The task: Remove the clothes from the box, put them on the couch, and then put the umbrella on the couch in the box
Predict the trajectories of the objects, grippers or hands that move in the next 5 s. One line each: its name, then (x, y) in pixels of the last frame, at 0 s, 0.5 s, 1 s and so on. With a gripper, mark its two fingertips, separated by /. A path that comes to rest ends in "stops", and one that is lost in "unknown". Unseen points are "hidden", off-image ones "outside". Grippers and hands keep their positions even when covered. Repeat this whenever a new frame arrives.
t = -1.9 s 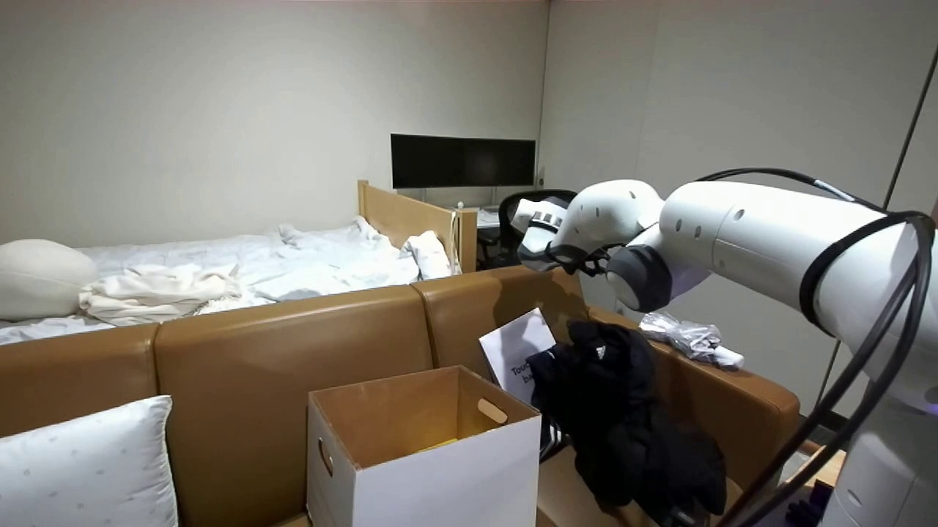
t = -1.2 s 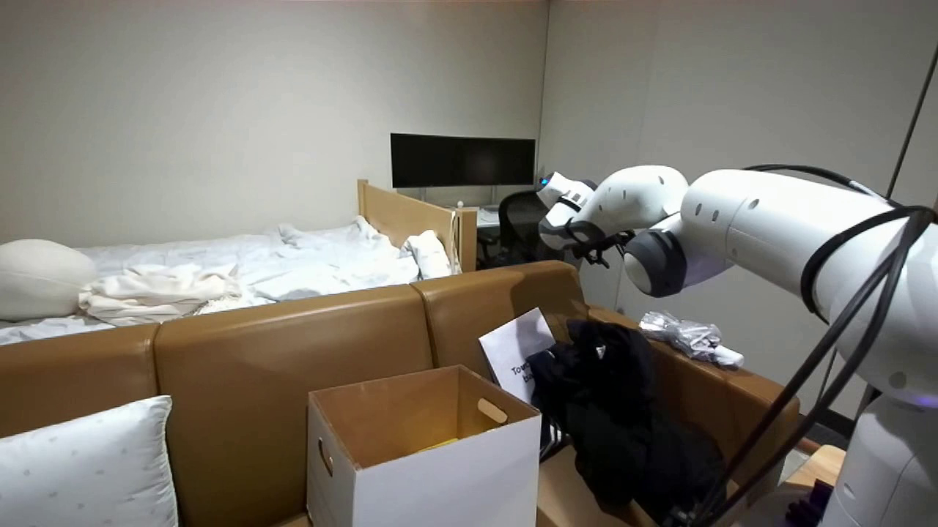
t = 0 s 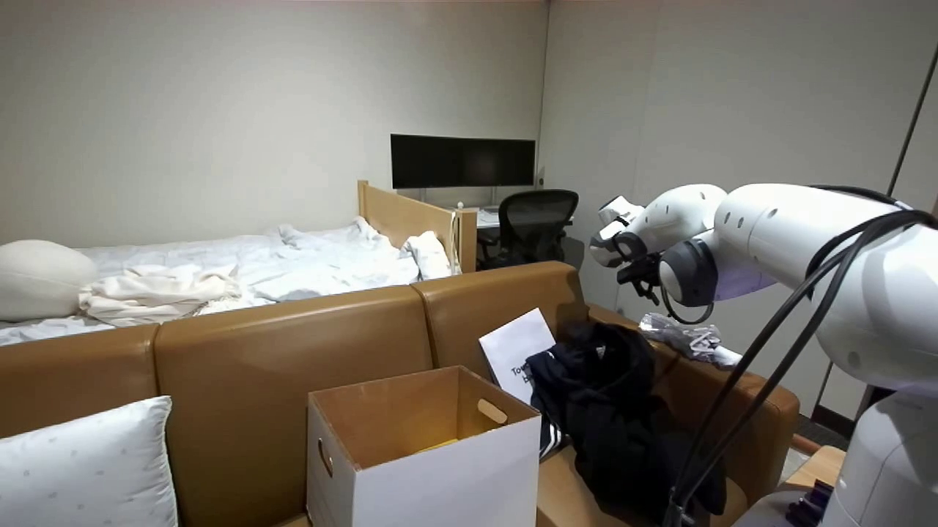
white folded umbrella: (690, 340) (694, 342) (697, 345) (702, 348) (719, 357) (722, 362) (702, 363) (680, 363) (673, 367) stops
gripper: (690, 294)/(661, 302) (680, 309)/(652, 321) (684, 311)/(657, 326) (693, 320)/(665, 334) (720, 338)/(690, 351) (732, 348)/(712, 356) (727, 354)/(718, 358) (687, 325)/(686, 325) (649, 287)/(647, 287) (682, 255)/(670, 258) (669, 259)/(649, 263)

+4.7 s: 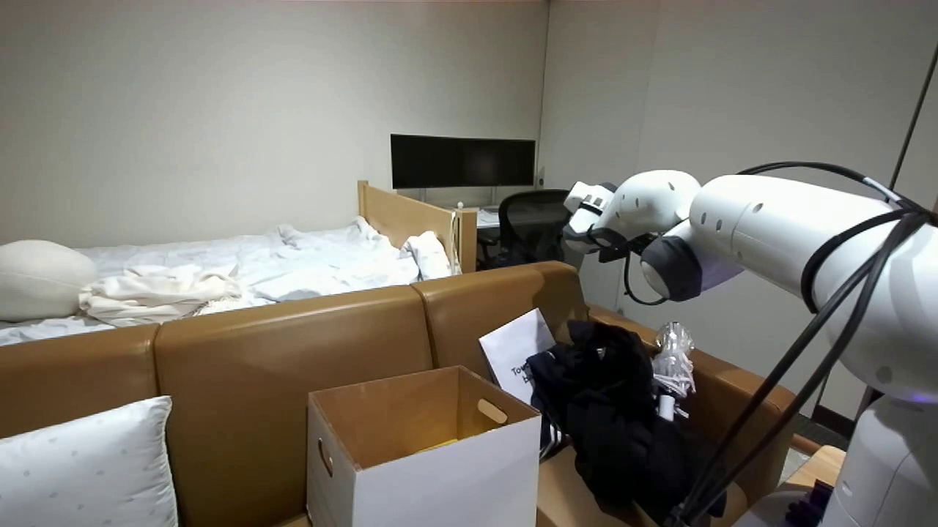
white folded umbrella: (673, 367) (673, 367) (673, 367) (673, 367) (672, 369) (672, 371) (673, 378) (671, 386) (667, 389) (662, 384) (656, 378)
gripper: (684, 258)/(668, 261) (666, 258)/(646, 261) (689, 219)/(666, 230) (751, 215)/(724, 225) (746, 307)/(716, 315) (715, 349)/(681, 357) (702, 352)/(668, 358) (681, 387)/(652, 383) (662, 388)/(636, 379) (664, 383)/(636, 375) (656, 363)/(631, 356)

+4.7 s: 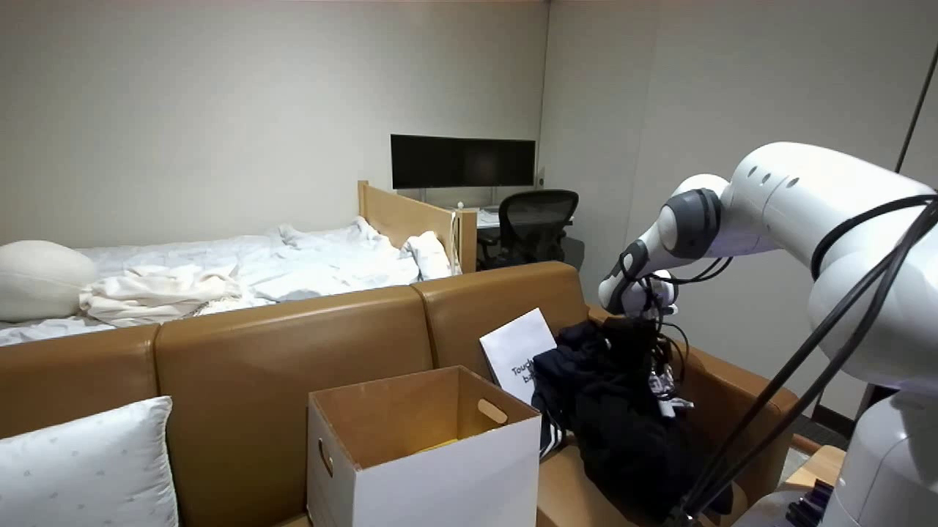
white folded umbrella: (660, 381) (653, 376) (639, 356) (627, 305) (634, 257) (669, 263) (647, 278) (612, 281) (573, 269) (539, 251) (520, 263)
gripper: (661, 374)/(632, 366) (653, 363)/(630, 356) (641, 354)/(623, 348) (625, 292)/(619, 291) (626, 245)/(625, 245) (677, 260)/(675, 261) (651, 273)/(649, 274) (635, 275)/(633, 276) (555, 244)/(553, 245) (543, 239)/(541, 239) (525, 242)/(522, 242)

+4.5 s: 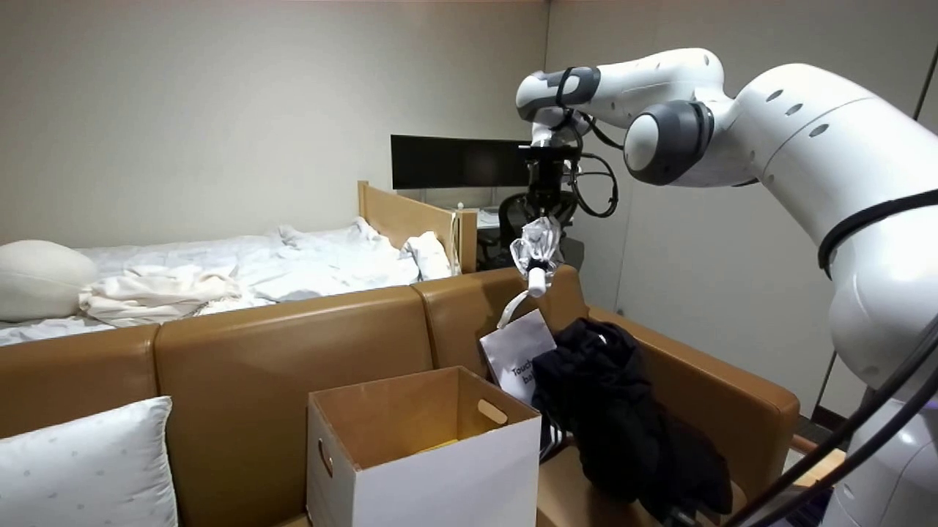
white folded umbrella: (536, 250) (519, 263) (501, 277) (483, 294) (463, 321) (441, 349) (451, 394) (465, 402) (446, 343) (441, 358) (434, 376)
gripper: (542, 240)/(539, 240) (524, 242)/(521, 242) (521, 254)/(518, 254) (481, 287)/(479, 287) (477, 301)/(474, 300) (447, 336)/(445, 336) (458, 385)/(456, 385) (475, 397)/(472, 397) (451, 338)/(448, 338) (449, 345)/(446, 345) (428, 360)/(426, 359)

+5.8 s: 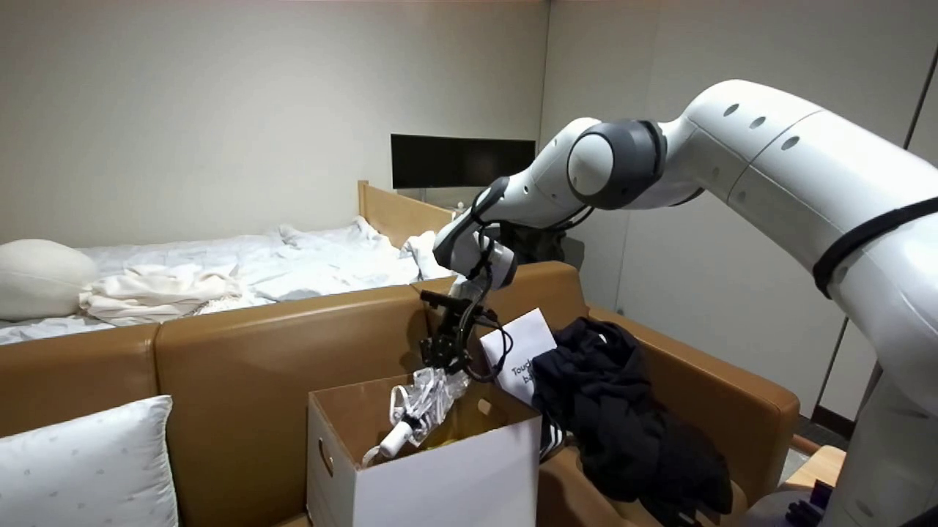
white folded umbrella: (421, 407) (411, 409) (394, 411) (397, 409) (413, 430) (422, 446) stops
gripper: (432, 390)/(430, 389) (429, 399)/(427, 398) (396, 402)/(394, 401) (402, 401)/(401, 399) (419, 404)/(411, 396) (426, 382)/(404, 370) (462, 332)/(428, 331) (524, 308)/(490, 313) (563, 317)/(533, 317) (561, 287)/(534, 278) (558, 339)/(531, 327)

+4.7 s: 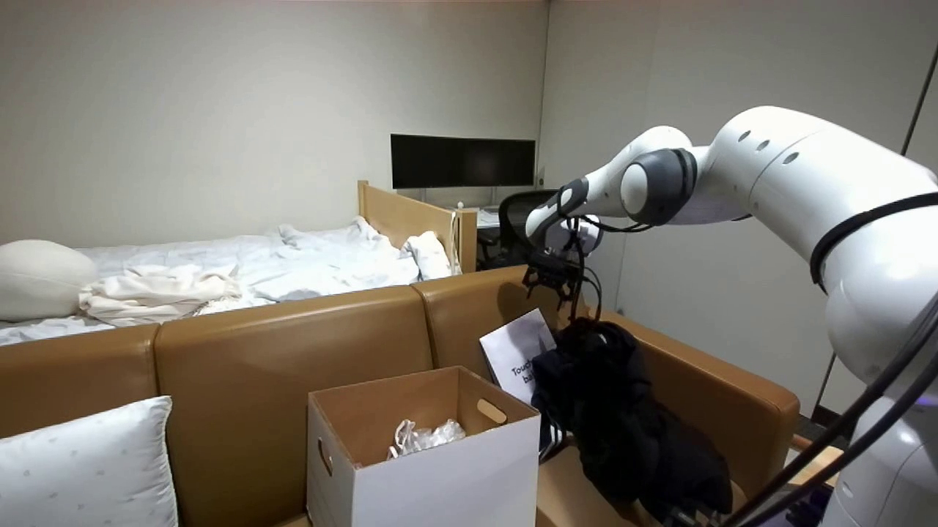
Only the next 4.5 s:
gripper: (558, 310)/(531, 299) (548, 348)/(522, 332) (531, 357)/(509, 336) (525, 362)/(500, 343) (534, 329)/(510, 312) (539, 346)/(516, 329) (540, 351)/(515, 336) (525, 331)/(502, 315) (529, 340)/(506, 324) (554, 344)/(530, 330)

